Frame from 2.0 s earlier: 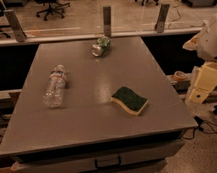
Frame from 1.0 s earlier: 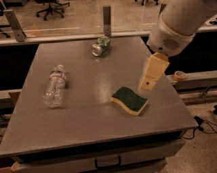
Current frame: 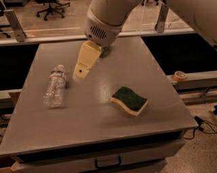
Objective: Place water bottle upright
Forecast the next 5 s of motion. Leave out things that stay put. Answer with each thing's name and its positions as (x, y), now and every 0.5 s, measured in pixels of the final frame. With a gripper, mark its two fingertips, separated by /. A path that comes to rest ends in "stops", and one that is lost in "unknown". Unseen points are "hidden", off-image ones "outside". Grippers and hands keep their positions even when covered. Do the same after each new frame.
clear plastic water bottle: (56, 87) (56, 87) (56, 87) (56, 87) (56, 87) (56, 87) (56, 87) (57, 82) (64, 67) (65, 67) (74, 58)
robot gripper: (78, 80)/(92, 35) (61, 78)/(85, 40) (39, 75)/(75, 49) (33, 71)/(79, 59) (30, 72)/(79, 65) (34, 76)/(79, 69) (39, 79)/(77, 73) (47, 75)/(72, 70) (54, 57)/(74, 54) (55, 58)/(74, 54) (63, 48)/(82, 44)

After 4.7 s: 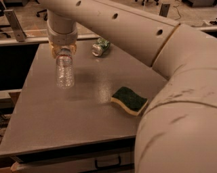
clear plastic water bottle: (65, 68) (79, 54) (101, 38) (101, 36) (102, 33) (103, 28) (105, 24) (110, 23) (119, 21) (119, 30) (119, 36)
robot gripper: (55, 58)/(74, 54) (67, 42)/(86, 40) (86, 26)/(104, 22) (86, 23)/(104, 20) (86, 20)/(102, 16) (88, 15)/(101, 10) (90, 11)/(102, 5) (95, 9)/(106, 3) (105, 8)/(113, 2) (109, 20)/(114, 11) (110, 28)/(115, 18)

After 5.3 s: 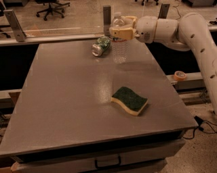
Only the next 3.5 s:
clear plastic water bottle: (119, 39) (116, 41) (116, 42) (117, 42) (118, 46) (118, 50) stops
robot gripper: (110, 31)/(114, 21) (108, 34)/(112, 23) (109, 35)/(113, 24) (111, 39)/(115, 24) (115, 47)/(119, 24) (120, 56)/(122, 25) (122, 59)/(125, 24) (128, 55)/(134, 19)

